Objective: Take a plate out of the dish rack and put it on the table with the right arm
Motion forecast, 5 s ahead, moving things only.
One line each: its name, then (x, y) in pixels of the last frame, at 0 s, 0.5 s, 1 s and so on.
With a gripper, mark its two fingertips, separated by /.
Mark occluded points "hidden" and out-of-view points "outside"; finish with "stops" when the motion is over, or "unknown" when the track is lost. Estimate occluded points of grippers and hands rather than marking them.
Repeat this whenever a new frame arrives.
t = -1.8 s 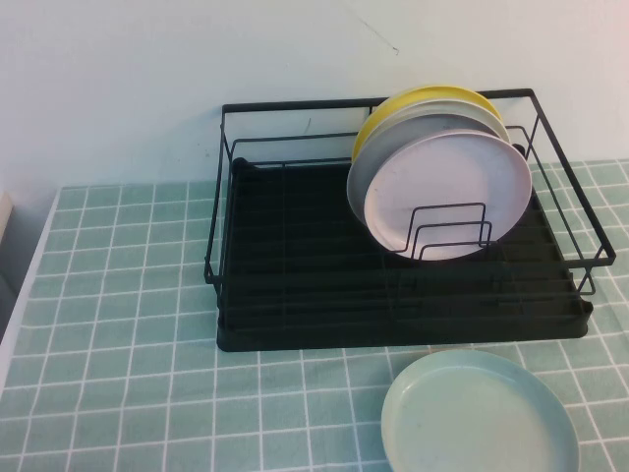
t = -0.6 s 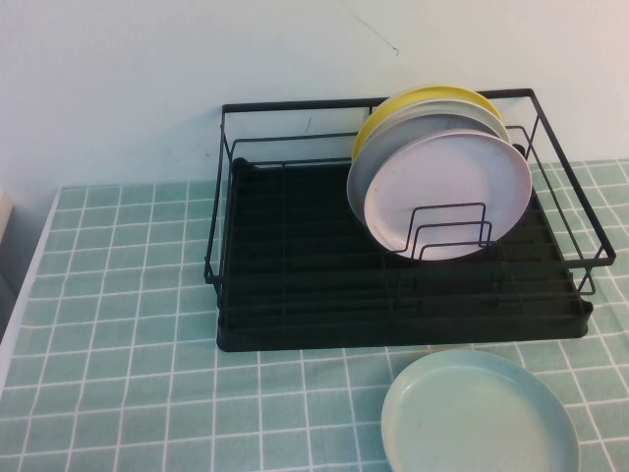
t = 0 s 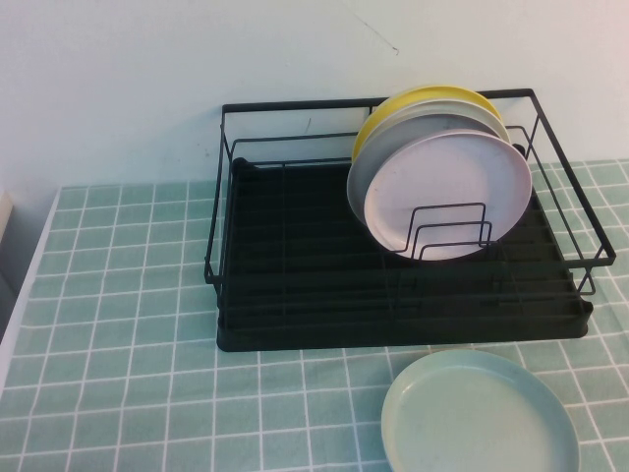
pale pink plate: (448, 195) (448, 195) (448, 195) (448, 195) (448, 195) (448, 195) (445, 195) (443, 195) (448, 148) (454, 89) (478, 75)
robot's right gripper: outside outside outside outside (610, 151)/(610, 151) (537, 201)/(549, 165) (519, 185)/(542, 151) (516, 189)/(527, 175) (518, 167)/(520, 165) (527, 91)/(528, 90) (585, 7)/(586, 6)

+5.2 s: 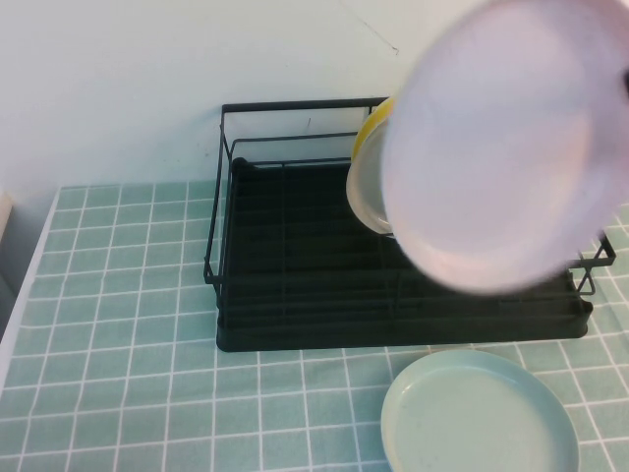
pale pink plate: (514, 142) (531, 381) (501, 403) (488, 422) (484, 423) stops
robot's right gripper: outside outside (584, 369)/(585, 368) (563, 379)/(571, 374) (560, 333)/(571, 325) outside outside outside outside outside outside

